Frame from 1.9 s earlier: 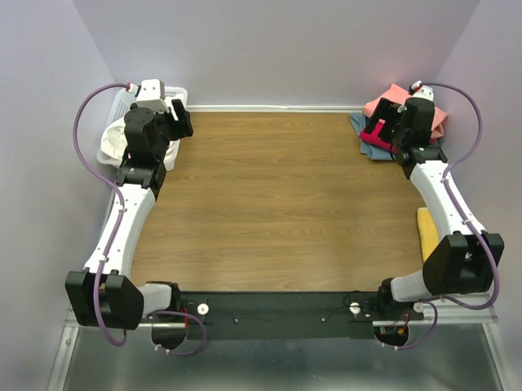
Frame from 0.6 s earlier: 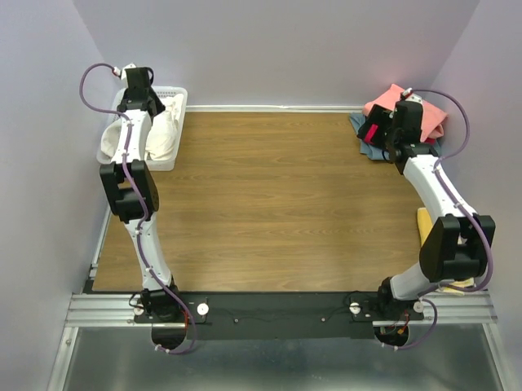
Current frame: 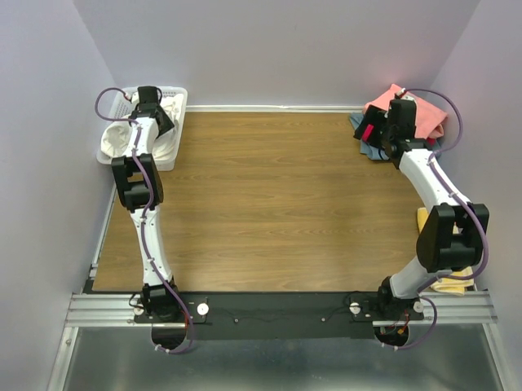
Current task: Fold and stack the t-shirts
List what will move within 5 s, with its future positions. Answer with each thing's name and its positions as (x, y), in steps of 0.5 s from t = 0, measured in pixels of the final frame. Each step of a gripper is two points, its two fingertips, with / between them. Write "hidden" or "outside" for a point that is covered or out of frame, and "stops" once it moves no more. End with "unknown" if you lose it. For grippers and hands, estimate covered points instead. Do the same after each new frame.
white floral-print t-shirt: (144, 132) (144, 132) (144, 132) (155, 124) (211, 103) (286, 115) (298, 184) (290, 182) (281, 181) stops
robot's left gripper: (153, 139)/(165, 130) (150, 142)/(162, 134) (155, 139)/(155, 139) (155, 114)/(155, 114) (207, 54)/(207, 54) (296, 50)/(296, 50) (272, 137)/(272, 137) (242, 147)/(242, 147) (246, 135)/(246, 135) stops
robot's right gripper: (357, 131)/(380, 140) (357, 127)/(380, 136) (357, 127)/(380, 136) (357, 129)/(380, 139) (359, 128)/(382, 138) (366, 133)/(389, 146) (367, 132)/(391, 142) (333, 163)/(350, 167) (289, 205)/(306, 202) (280, 222)/(294, 218) (273, 213)/(283, 211)

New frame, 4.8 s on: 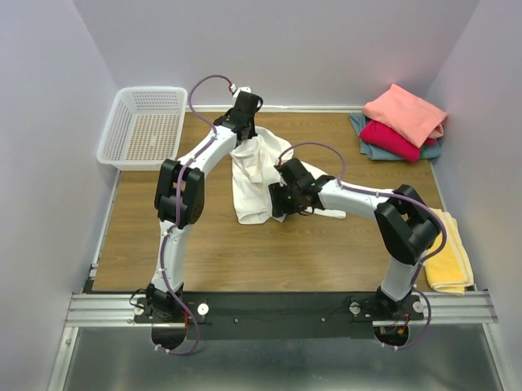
white floral-print t-shirt: (277, 179) (279, 178) (280, 177) (282, 174) (287, 167) (293, 166) (299, 166) (299, 166) (297, 167) (302, 163) (291, 153)
robot's left gripper: (245, 133)/(245, 133) (242, 133)/(242, 133) (237, 133)/(237, 133) (220, 124)/(240, 122) (259, 157)/(279, 160) (257, 184)/(275, 186) (261, 197)/(275, 200) (276, 196)/(290, 199) (278, 197)/(278, 197) (252, 162)/(252, 162) (189, 92)/(189, 92)
robot's right gripper: (273, 214)/(286, 211) (282, 212)/(282, 212) (292, 196)/(292, 196) (330, 129)/(330, 129) (357, 107)/(357, 107) (376, 102)/(376, 102) (376, 102)/(376, 102) (376, 103)/(376, 103) (375, 105)/(375, 105) (383, 104)/(383, 104) (424, 77)/(424, 77)

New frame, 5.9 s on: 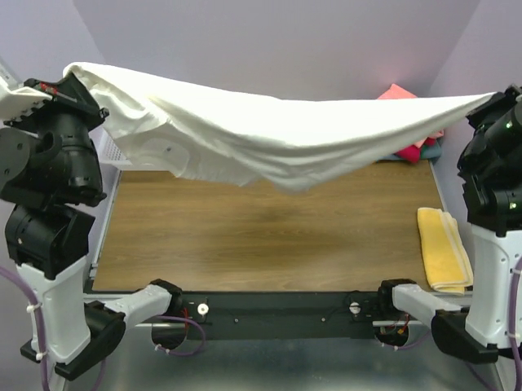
white floral-print t-shirt: (261, 132) (269, 189) (282, 165) stops
robot's left gripper: (76, 71)/(76, 71) (181, 76)/(181, 76) (224, 85)/(224, 84) (207, 83)/(229, 78) (218, 129)/(238, 127) (243, 193)/(263, 195) (249, 220)/(268, 223) (254, 228)/(271, 230) (259, 230)/(270, 232) (262, 238)/(262, 238) (235, 233)/(235, 233)
robot's right gripper: (501, 93)/(501, 93) (430, 147)/(430, 147) (404, 151)/(404, 151) (392, 127)/(407, 140) (323, 158)/(336, 161) (299, 175)/(311, 176) (278, 194)/(289, 193) (270, 206)/(281, 204) (271, 205)/(280, 204) (273, 204)/(277, 204) (282, 185)/(282, 185)

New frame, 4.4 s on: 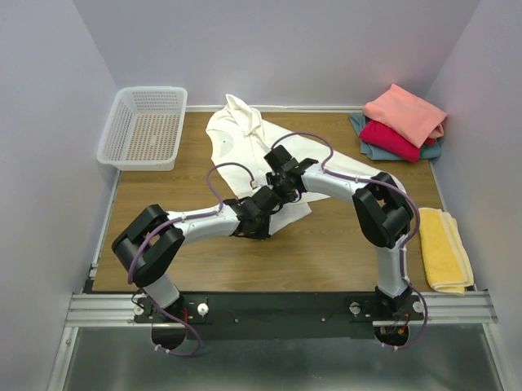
robot's left gripper: (264, 237)/(264, 237) (241, 236)/(241, 236) (215, 226)/(215, 226) (201, 217)/(201, 217) (193, 210)/(193, 210) (207, 201)/(207, 201) (209, 192)/(209, 192) (194, 186)/(194, 186) (185, 178)/(185, 178) (179, 169)/(179, 169) (181, 171)/(181, 171)
robot's right gripper: (272, 205)/(278, 204) (279, 191)/(279, 191) (330, 126)/(330, 126) (362, 100)/(362, 100) (358, 100)/(378, 105) (379, 130)/(400, 137) (373, 208)/(389, 217) (371, 225)/(384, 234) (367, 235)/(377, 242) (364, 237)/(374, 243) (355, 246)/(365, 253)

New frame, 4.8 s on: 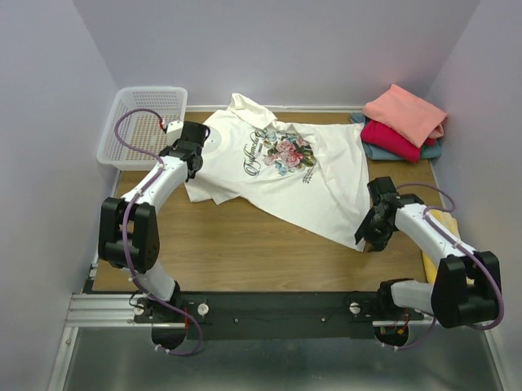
white floral-print t-shirt: (287, 169) (287, 169) (287, 168) (280, 156) (282, 132) (275, 118) (259, 135) (262, 135) (268, 136) (269, 148) (271, 161)
robot's left gripper: (180, 170)/(180, 170) (181, 171)/(181, 171) (180, 171)/(180, 171) (177, 166)/(177, 166) (164, 104)/(164, 104) (135, 53)/(135, 53) (48, 17)/(48, 17) outside outside (145, 72)/(145, 72) (174, 186)/(174, 186)
robot's right gripper: (358, 243)/(368, 249) (356, 245)/(365, 251) (358, 243)/(359, 244) (363, 226)/(363, 226) (388, 131)/(388, 131) (415, 80)/(415, 80) (452, 66)/(452, 66) (392, 72)/(392, 72) (423, 50)/(423, 50) (392, 134)/(392, 134) (377, 205)/(377, 205)

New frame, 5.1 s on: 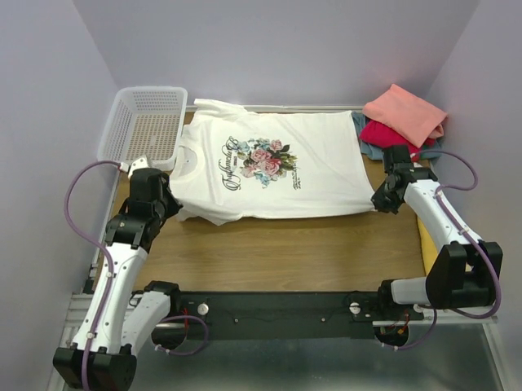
white floral-print t-shirt: (271, 164) (273, 173) (273, 180) (272, 182) (273, 176) (273, 172) stops
robot's left gripper: (175, 200)/(175, 200) (168, 229)/(168, 229) (167, 230)/(167, 230) (176, 219)/(176, 219) (176, 196)/(176, 196) (180, 175)/(180, 175) (189, 171)/(189, 171) (191, 162)/(191, 162) (186, 145)/(201, 140) (193, 192)/(209, 188) (193, 213)/(207, 208)
robot's right gripper: (380, 209)/(380, 209) (386, 224)/(386, 224) (389, 241)/(389, 241) (381, 235)/(381, 235) (378, 212)/(378, 212) (374, 204)/(374, 204) (371, 190)/(371, 190) (366, 172)/(372, 176) (365, 154)/(380, 162) (361, 184)/(376, 192) (355, 199)/(369, 207)

